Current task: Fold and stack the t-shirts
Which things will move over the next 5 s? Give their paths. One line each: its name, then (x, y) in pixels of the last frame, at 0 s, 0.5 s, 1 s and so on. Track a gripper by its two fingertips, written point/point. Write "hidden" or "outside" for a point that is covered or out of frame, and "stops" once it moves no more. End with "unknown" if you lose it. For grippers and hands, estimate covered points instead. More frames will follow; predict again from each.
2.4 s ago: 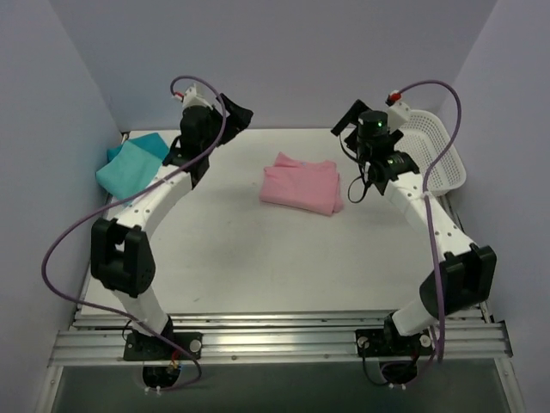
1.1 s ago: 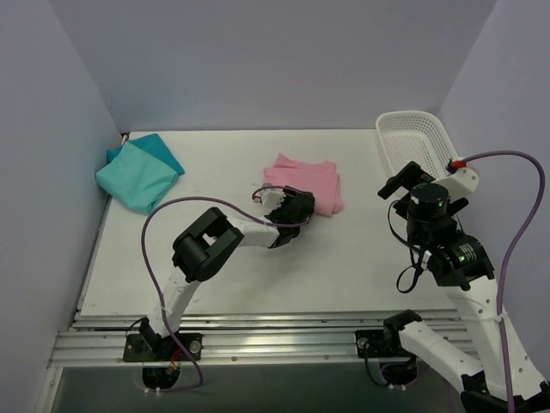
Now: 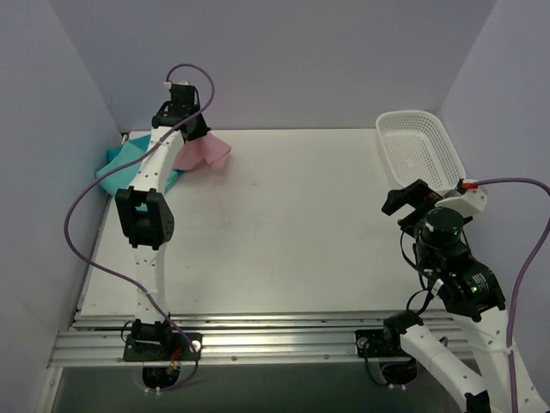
pink t-shirt: (202, 151) (173, 144) (154, 131) (161, 171) (175, 202) (209, 203) (243, 205) (265, 204) (257, 198) (249, 192) (249, 186)
left gripper: (207, 130)/(210, 132) (172, 121)/(175, 124) (146, 110)/(148, 113) (152, 158)/(153, 163) (164, 193)/(167, 201) (195, 187)/(207, 202) (227, 180)/(247, 202) (242, 171)/(269, 198) (216, 159)/(247, 186) (203, 171)/(233, 196) (190, 171)/(217, 195)
right gripper: (383, 210)/(400, 224) (378, 210)/(394, 223) (373, 210)/(390, 222) (372, 215)/(389, 226) (366, 219)/(382, 230) (342, 223)/(357, 231) (317, 226)/(333, 232) (297, 228)/(312, 234) (282, 228)/(296, 234) (269, 214)/(278, 220) (270, 203)/(274, 208)

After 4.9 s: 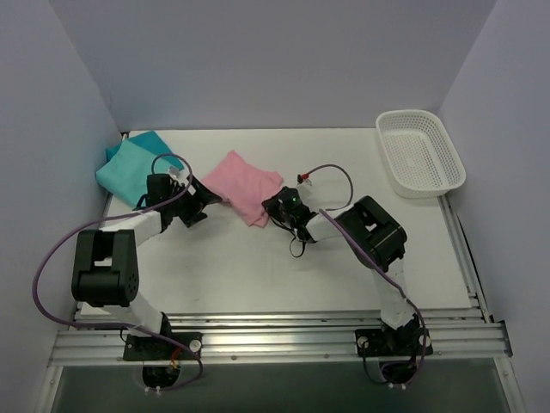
pink t-shirt: (243, 187) (266, 185) (281, 185) (285, 185) (289, 185) (270, 171) (232, 168) (195, 171) (167, 172) (148, 176) (148, 180)
left gripper: (192, 177)/(222, 200) (192, 155)/(216, 180) (231, 141)/(252, 166) (247, 141)/(266, 165) (267, 171)/(273, 178) (247, 163)/(250, 167) (210, 152)/(213, 156) (176, 149)/(179, 153) (142, 153)/(143, 158) (113, 157)/(118, 164) (100, 152)/(114, 166)
right gripper: (263, 204)/(267, 209) (289, 201)/(293, 206) (303, 201)/(306, 205) (308, 199)/(311, 203) (307, 198)/(310, 202) (292, 173)/(295, 177) (253, 169)/(256, 172) (214, 177)/(222, 182) (202, 180)/(219, 188) (203, 184)/(223, 191) (206, 188)/(227, 195)

